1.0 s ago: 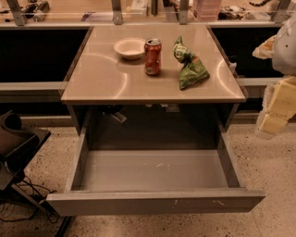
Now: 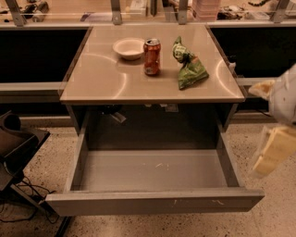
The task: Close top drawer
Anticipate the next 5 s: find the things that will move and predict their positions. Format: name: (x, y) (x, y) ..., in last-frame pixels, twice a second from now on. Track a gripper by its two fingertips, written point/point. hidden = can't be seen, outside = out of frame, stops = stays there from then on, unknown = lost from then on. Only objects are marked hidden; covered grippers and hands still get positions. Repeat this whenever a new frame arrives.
gray top drawer: (154, 163) (154, 163) (154, 163) (154, 163) (154, 163) (154, 163) (154, 162) (154, 158) (154, 146) (153, 145) (153, 140)
robot gripper with tan fingers: (249, 90)/(255, 175) (246, 130)/(252, 216) (243, 150)/(256, 235) (262, 156)/(276, 235) (265, 187)/(277, 235) (252, 208)/(265, 235) (240, 202)/(254, 235) (233, 191)/(248, 235) (239, 170)/(253, 235) (212, 172)/(231, 232) (200, 168)/(219, 225)

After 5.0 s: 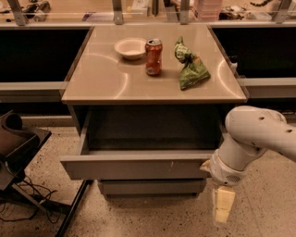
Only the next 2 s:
gray top drawer: (153, 140) (153, 137) (153, 131) (152, 127) (152, 123)
robot gripper with tan fingers: (200, 168)/(219, 225) (206, 162)/(222, 208) (213, 151)/(225, 193) (213, 142)/(223, 183) (212, 133)/(222, 174)

